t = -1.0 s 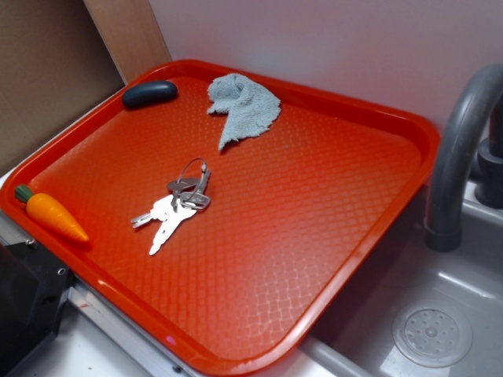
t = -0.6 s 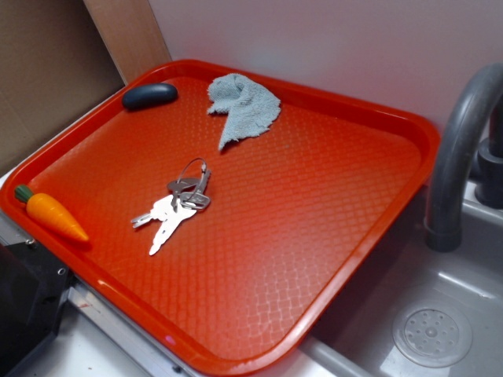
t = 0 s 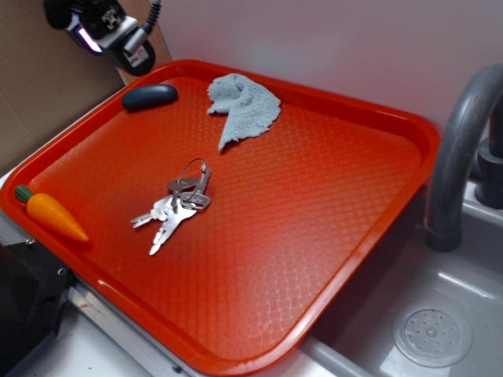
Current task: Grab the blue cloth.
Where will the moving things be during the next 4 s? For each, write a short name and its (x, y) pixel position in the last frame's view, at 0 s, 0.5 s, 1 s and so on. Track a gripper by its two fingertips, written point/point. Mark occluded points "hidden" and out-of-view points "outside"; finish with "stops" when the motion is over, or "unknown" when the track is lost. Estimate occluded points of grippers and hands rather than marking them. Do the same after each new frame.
blue cloth: (244, 108) (244, 108) (244, 108) (244, 108) (245, 109) (241, 107) (228, 112) hidden hidden
black robot gripper: (97, 54)/(130, 72) (146, 70)/(184, 87) (195, 86)/(237, 102) (212, 97)/(255, 110) (229, 108)/(273, 117) (232, 104)/(258, 110) (222, 111)/(244, 115) outside outside

